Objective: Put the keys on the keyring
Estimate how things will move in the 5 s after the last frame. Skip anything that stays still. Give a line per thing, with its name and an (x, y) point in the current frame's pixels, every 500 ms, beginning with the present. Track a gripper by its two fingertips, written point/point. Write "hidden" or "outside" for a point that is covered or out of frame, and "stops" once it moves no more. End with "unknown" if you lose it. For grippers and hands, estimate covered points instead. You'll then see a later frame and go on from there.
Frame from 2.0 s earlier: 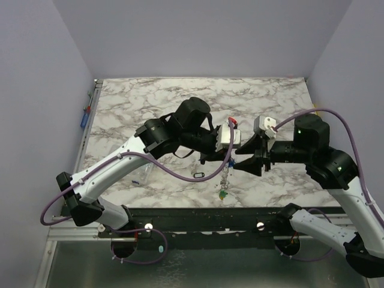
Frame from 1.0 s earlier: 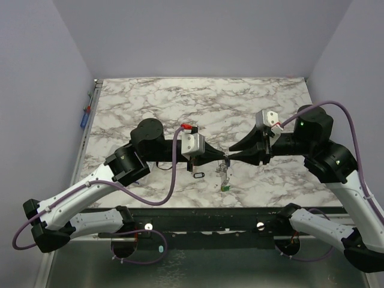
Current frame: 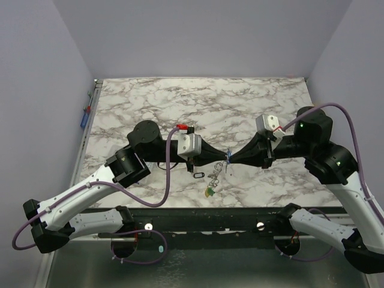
metal keyring plate with tags: (218, 171) (220, 167) (220, 160) (217, 163) (215, 165) (218, 166) (218, 164) (218, 163) (218, 160) (217, 157) (216, 161)
key with blue tag: (229, 157) (229, 156) (228, 150) (229, 155) (228, 157) (230, 157) (230, 153) (228, 150) (226, 148) (224, 148) (223, 154)
robot's left gripper: (227, 155)/(227, 155) (226, 146)/(226, 146) (226, 140)/(226, 140) (226, 144)/(226, 144) (227, 147)/(227, 147) (227, 147)/(227, 147) (226, 142)/(226, 142) (224, 137)/(224, 137) (222, 136)/(222, 136) (222, 136)/(222, 136) (216, 140)/(218, 146)
robot's right gripper: (230, 160)/(230, 160) (226, 157)/(226, 157) (233, 161)/(233, 148) (233, 157)/(234, 144) (229, 151)/(229, 141) (227, 149)/(227, 146) (226, 146)/(226, 142) (225, 142)/(225, 139) (222, 142)/(223, 137) (222, 139)/(222, 139) (222, 144)/(222, 144)

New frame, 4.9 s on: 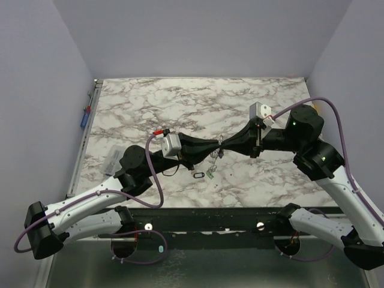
metal keyring plate with tags: (215, 159) (220, 167) (222, 170) (224, 172) (226, 173) (225, 164) (222, 166) (220, 161) (228, 163) (227, 165) (230, 156)
key with blue tag: (221, 153) (227, 158) (230, 165) (231, 166) (232, 164) (231, 155) (232, 154) (233, 148) (237, 148) (228, 153) (233, 152)
robot's left gripper: (218, 141)/(219, 143) (212, 136)/(217, 152) (224, 144)/(225, 160) (231, 154)/(230, 162) (232, 158)/(232, 158) (230, 152)/(230, 152) (230, 148)/(230, 148) (228, 143)/(228, 143) stops
robot's right gripper: (222, 143)/(222, 143) (225, 150)/(225, 150) (229, 158)/(229, 158) (230, 160)/(230, 160) (231, 160)/(231, 160) (246, 154)/(251, 140) (235, 154)/(238, 143) (236, 152)/(238, 141) (235, 153)/(236, 142) (239, 149)/(241, 138) (236, 145)/(238, 137)

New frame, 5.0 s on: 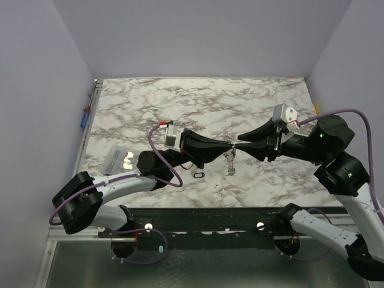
metal keyring plate with tags: (230, 155) (227, 166) (222, 163) (226, 163) (225, 162) (225, 160) (226, 159) (223, 163) (225, 165) (229, 167) (231, 170)
key with blue tag: (233, 152) (227, 155) (233, 152) (233, 152) (234, 149) (235, 150) (234, 158) (235, 157) (235, 157) (241, 164) (240, 166)
robot's left gripper: (231, 144)/(231, 144) (231, 144)/(231, 144) (231, 143)/(231, 143) (233, 142)/(233, 142) (233, 142)/(233, 142) (233, 142)/(233, 142) (233, 142)/(233, 142) (228, 142)/(228, 149) (217, 140)/(219, 156) (219, 137)/(222, 154) (232, 151)/(231, 161)
robot's right gripper: (236, 145)/(238, 137) (235, 144)/(236, 142) (236, 145)/(236, 144) (234, 146)/(234, 145) (233, 150)/(235, 141) (232, 147)/(233, 141) (233, 145)/(233, 145) (232, 148)/(232, 148) (232, 150)/(232, 150) (237, 156)/(237, 156) (239, 158)/(239, 158)

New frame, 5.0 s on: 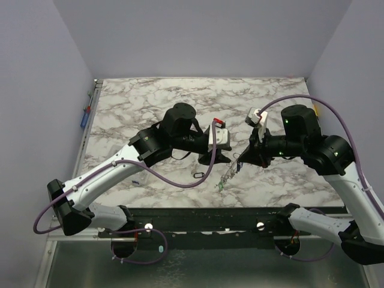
metal keyring plate with tags: (231, 170) (233, 172) (232, 172) (236, 169) (227, 167) (220, 173) (229, 163) (227, 165) (227, 172) (231, 174) (232, 169)
key with blue tag: (240, 166) (240, 168) (240, 168) (241, 158) hidden hidden (236, 145) hidden (223, 163) (223, 163) hidden
robot's left gripper: (232, 151)/(231, 161) (238, 151)/(237, 157) (240, 154)/(239, 157) (239, 154)/(239, 154) (233, 148)/(233, 148) (228, 153)/(228, 153) (229, 145)/(229, 145) (232, 146)/(232, 146) (230, 156)/(230, 156) stops
robot's right gripper: (239, 158)/(239, 158) (239, 160)/(239, 160) (239, 160)/(239, 160) (246, 164)/(255, 145) (243, 154)/(249, 142) (229, 163)/(232, 143) (230, 166)/(231, 144) (236, 150)/(245, 132) (241, 158)/(245, 143) (236, 168)/(237, 155) (234, 170)/(233, 162)

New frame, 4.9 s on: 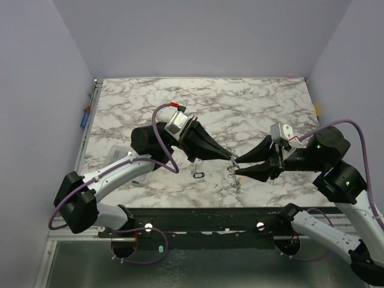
metal keyring plate with tags: (233, 167) (227, 176) (222, 175) (227, 172) (227, 167) (229, 157) (233, 142) (221, 127) (201, 100) (215, 140) (215, 142)
key with blue tag: hidden hidden hidden (235, 156) hidden (220, 149) (240, 133) hidden hidden hidden hidden
robot's left gripper: (230, 155)/(230, 155) (229, 155)/(229, 155) (229, 154)/(229, 154) (229, 155)/(229, 155) (229, 152)/(228, 154) (217, 135)/(212, 160) (175, 121)/(192, 138) (158, 131)/(177, 142) (157, 130)/(176, 142) (158, 133)/(177, 145) (160, 135)/(178, 147)
robot's right gripper: (235, 171)/(234, 161) (231, 166)/(231, 160) (231, 163)/(231, 162) (235, 156)/(235, 155) (239, 151)/(239, 151) (240, 143)/(240, 142) (243, 129)/(243, 129) (228, 109)/(229, 109) (212, 103)/(213, 103) (230, 148)/(230, 147) (232, 159)/(241, 156)

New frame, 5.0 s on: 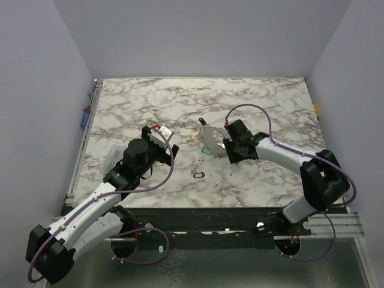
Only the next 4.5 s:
robot's left gripper: (160, 135)/(178, 147) (161, 135)/(178, 148) (161, 135)/(178, 148) (161, 135)/(178, 148) (161, 135)/(179, 148) (161, 135)/(179, 148) (156, 133)/(176, 143) (145, 131)/(167, 138) stops
robot's right gripper: (232, 159)/(241, 156) (224, 151)/(236, 147) (204, 151)/(215, 149) (197, 153)/(210, 153) (187, 150)/(200, 149) (178, 146)/(189, 142) (214, 107)/(232, 103) (265, 125)/(285, 128) (267, 134)/(287, 138) (264, 136)/(281, 139)

